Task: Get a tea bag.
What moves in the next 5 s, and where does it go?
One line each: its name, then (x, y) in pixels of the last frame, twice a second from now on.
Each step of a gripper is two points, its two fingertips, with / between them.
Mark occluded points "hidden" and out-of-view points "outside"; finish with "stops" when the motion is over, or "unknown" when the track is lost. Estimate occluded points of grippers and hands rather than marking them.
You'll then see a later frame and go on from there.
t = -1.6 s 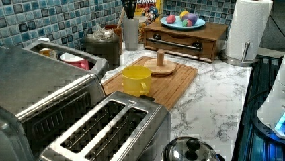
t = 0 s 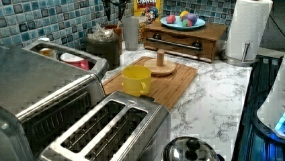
tea bag: (99, 34) (99, 34) (99, 34) (99, 34) (99, 34) (99, 34) (98, 33) (97, 20) (110, 10) (119, 13) (124, 20)
black robot gripper: (109, 21)/(120, 21) (99, 22)/(121, 21) (89, 15)/(111, 16) (88, 19)/(109, 19) (91, 27)/(112, 25) (97, 32)/(106, 31) (97, 31)/(99, 31) (97, 18)/(99, 18) (110, 8)/(112, 8) (120, 11)/(122, 11) (125, 19)/(126, 19)

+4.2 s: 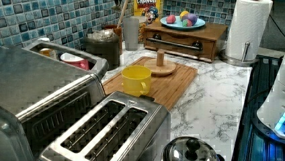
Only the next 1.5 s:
tea bag: (116, 8) (121, 16) (126, 22) (130, 27)
black robot gripper: (117, 6)/(119, 6) (122, 14)/(124, 14) (126, 20)/(128, 20) (131, 25)/(133, 25)

